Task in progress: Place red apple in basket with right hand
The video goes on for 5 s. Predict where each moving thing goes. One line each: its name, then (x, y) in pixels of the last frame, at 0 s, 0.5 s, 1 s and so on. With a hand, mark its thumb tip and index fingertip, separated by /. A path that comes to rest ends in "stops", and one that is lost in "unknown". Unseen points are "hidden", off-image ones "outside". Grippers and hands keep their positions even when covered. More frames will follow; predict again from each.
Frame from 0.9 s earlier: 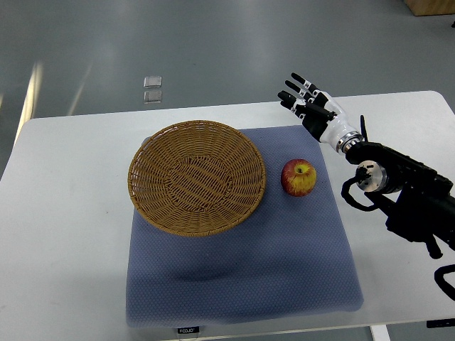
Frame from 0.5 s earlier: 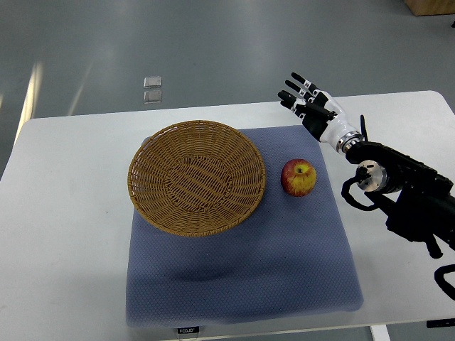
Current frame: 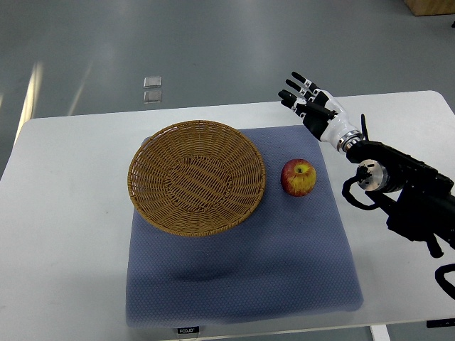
red apple: (299, 178) (299, 178) (299, 178) (299, 178) (299, 178) (299, 178) (299, 178) (298, 179) (297, 180) (296, 166) (280, 138)
white and black robot hand: (280, 93)/(293, 73) (279, 98)/(291, 75) (288, 112)/(280, 70) (298, 143)/(269, 100) (308, 178)/(263, 144) (313, 183)/(269, 152) (317, 189)/(274, 160) (313, 191)/(275, 166) (309, 193)/(276, 172) (308, 178)/(277, 158) (291, 151)/(259, 130)

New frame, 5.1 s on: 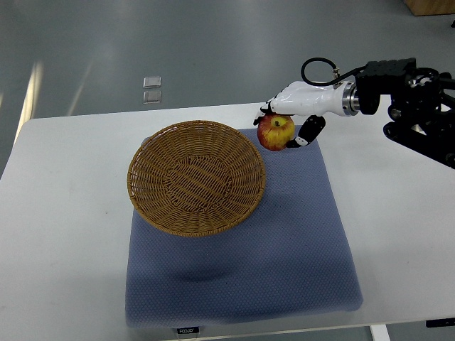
red apple: (276, 132) (219, 155) (207, 172) (205, 181) stops
white and black robot hand: (287, 145)/(255, 124) (233, 168)/(197, 147) (220, 184)/(186, 164) (220, 191)/(182, 168) (221, 189)/(180, 162) (233, 166)/(193, 132) (230, 126)/(214, 73) (248, 90)/(256, 47) (268, 74)/(281, 52) (282, 77)/(295, 63) (287, 77)/(300, 63)

